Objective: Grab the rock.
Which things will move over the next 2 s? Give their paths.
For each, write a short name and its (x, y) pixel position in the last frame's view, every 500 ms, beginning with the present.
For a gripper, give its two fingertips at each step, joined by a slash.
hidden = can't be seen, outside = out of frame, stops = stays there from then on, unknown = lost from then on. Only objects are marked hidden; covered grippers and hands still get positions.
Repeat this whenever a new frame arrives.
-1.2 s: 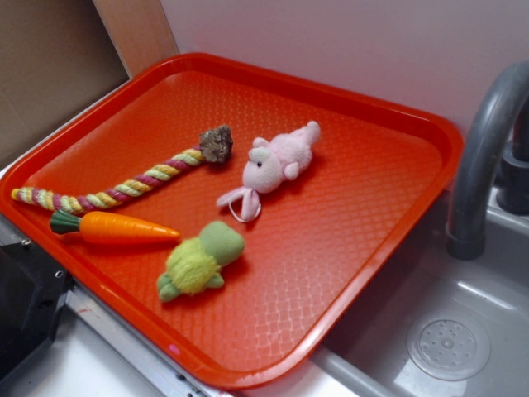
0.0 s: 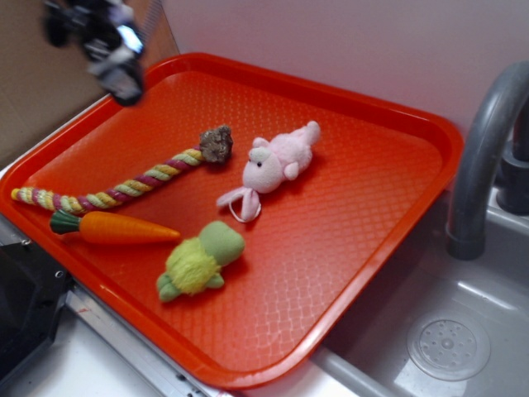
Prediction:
robot's right gripper: (145, 61)/(148, 91) (220, 109)/(222, 144) (223, 126)/(224, 162) (222, 137)/(223, 170) (219, 136)/(220, 168)

